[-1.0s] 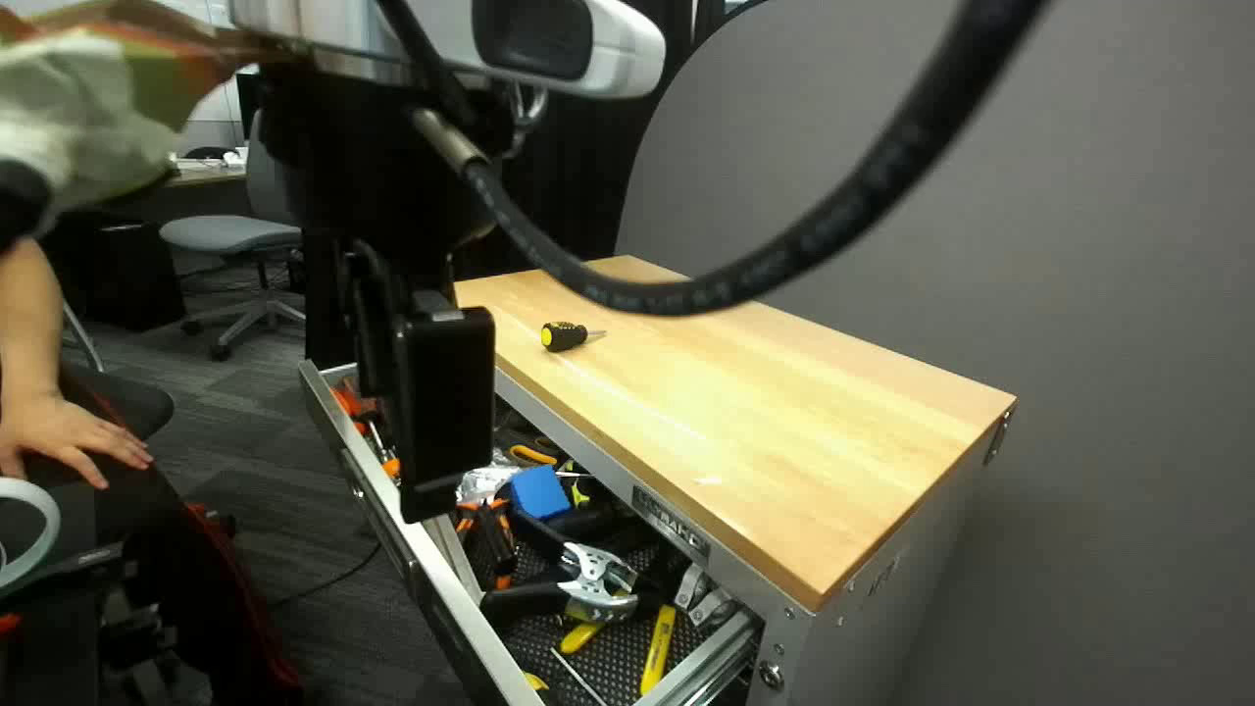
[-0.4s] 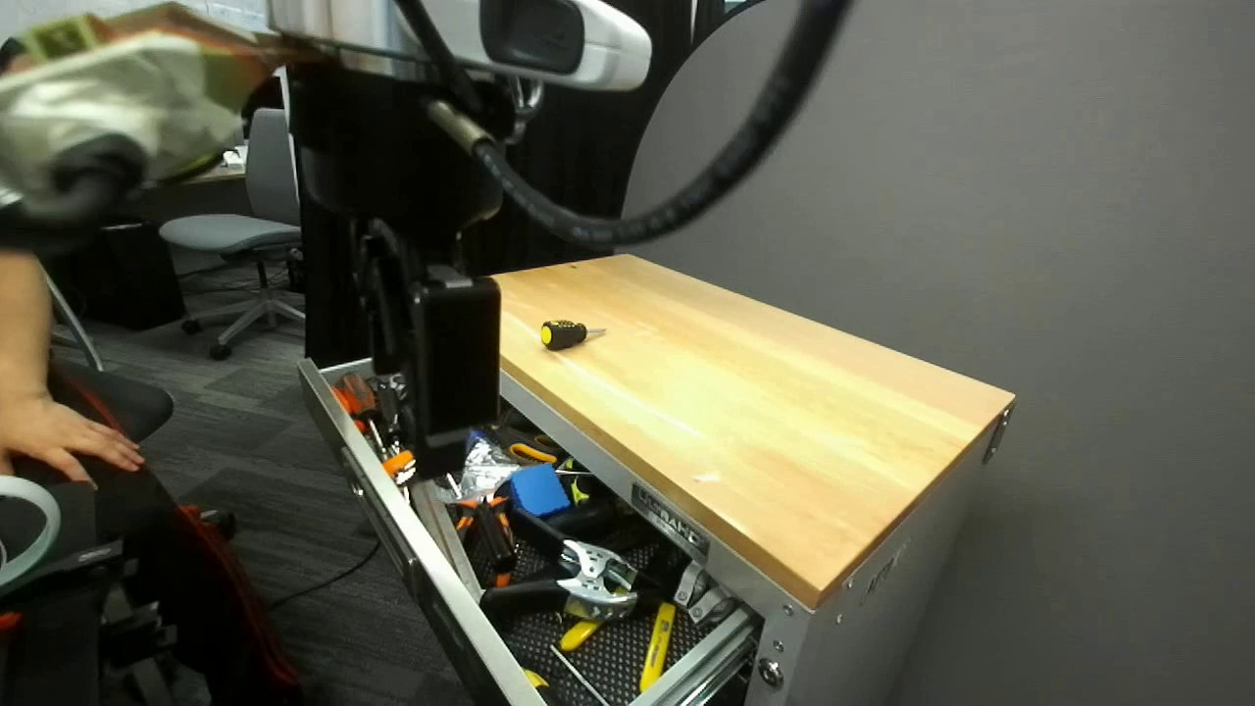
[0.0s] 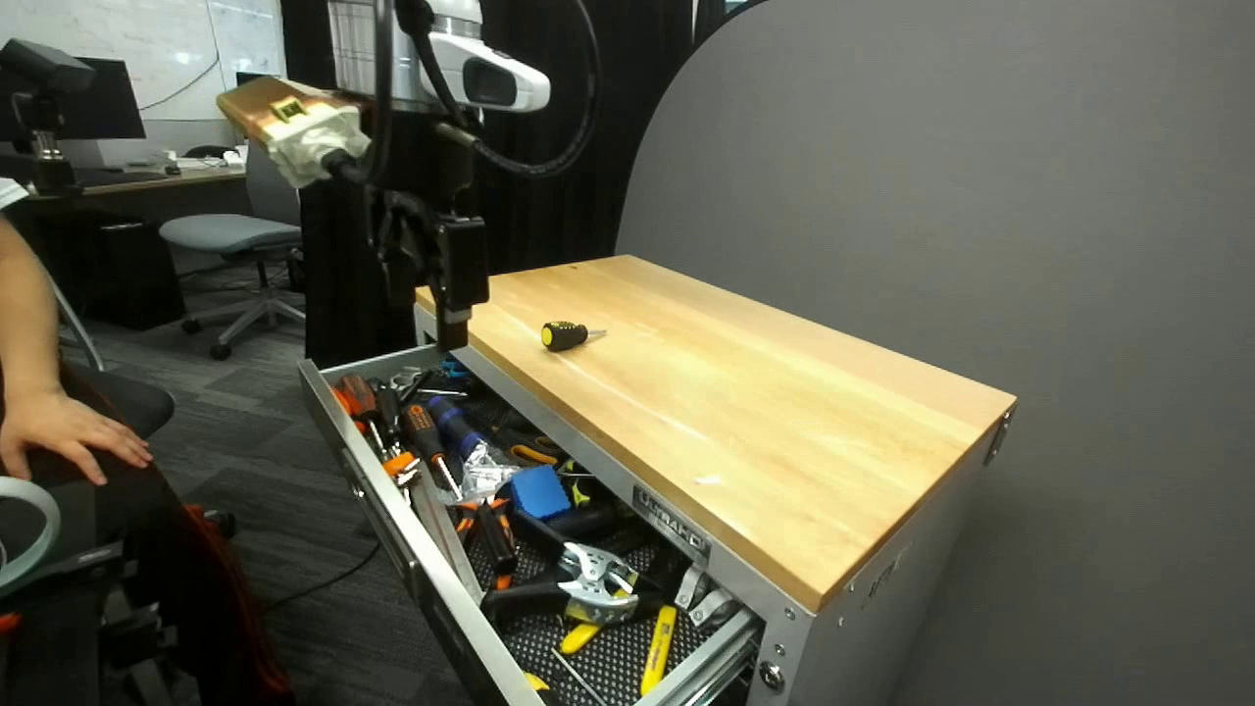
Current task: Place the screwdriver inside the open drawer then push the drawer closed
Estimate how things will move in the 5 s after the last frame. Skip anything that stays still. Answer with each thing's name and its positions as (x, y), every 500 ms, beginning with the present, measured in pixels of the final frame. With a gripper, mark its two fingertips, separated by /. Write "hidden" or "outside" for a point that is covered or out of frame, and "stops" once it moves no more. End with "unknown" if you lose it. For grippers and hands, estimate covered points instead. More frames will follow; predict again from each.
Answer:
stubby black and yellow screwdriver: (569, 335) (569, 335) (569, 335) (569, 335) (569, 359) (524, 390) hidden hidden hidden hidden hidden
metal tool drawer: (516, 541) (516, 541) (516, 541) (516, 541) (516, 541) (516, 541) (516, 541) (516, 541) (516, 541) (526, 541) (553, 538)
gripper: (454, 349)/(405, 309) (524, 321)/(480, 293) (580, 342)/(538, 315) (576, 349)/(551, 332) (573, 364)/(559, 353) (516, 416)/(505, 400) (459, 432)/(448, 413) (425, 467)/(402, 416) (352, 597)/(330, 536) (379, 599)/(372, 581) (436, 539)/(436, 537)

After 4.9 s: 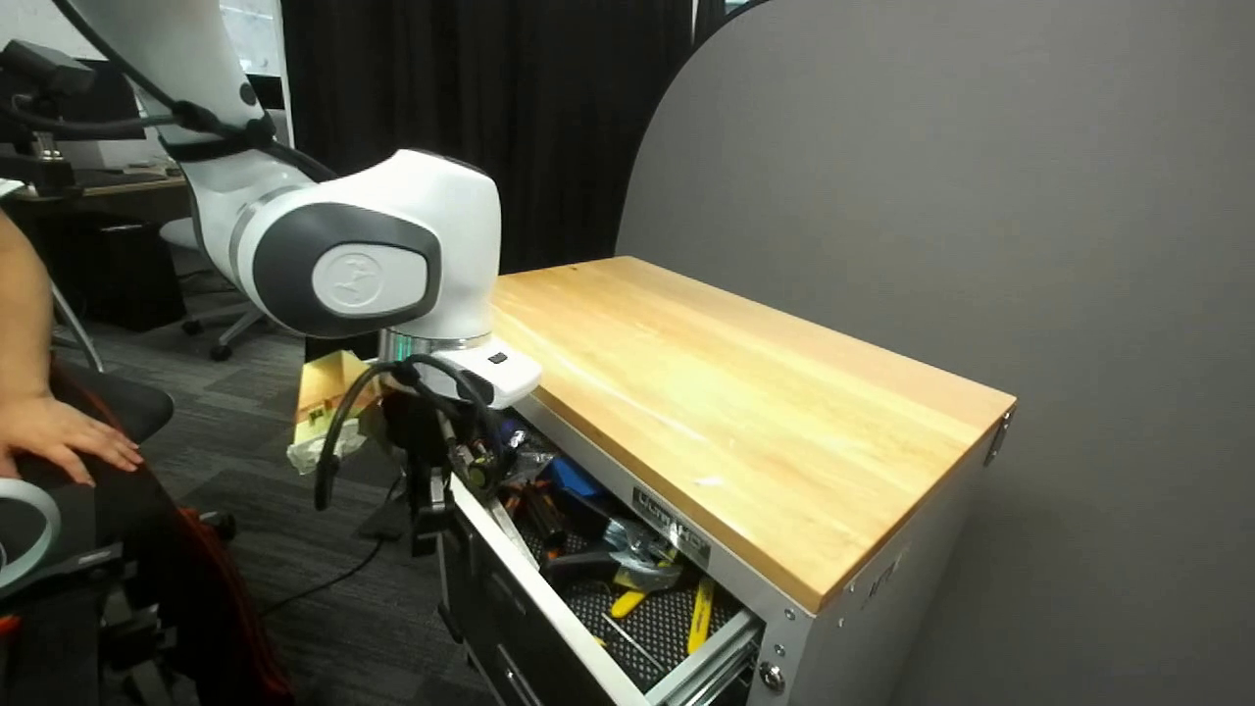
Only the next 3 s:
metal tool drawer: (549, 539) (565, 534) (579, 528) (588, 524) stops
gripper: (421, 553)/(421, 552) (471, 503)/(470, 500) (504, 482)/(504, 479) (502, 460)/(502, 457) (501, 447)/(501, 443) (474, 485)/(468, 451) (459, 440)/(427, 400)

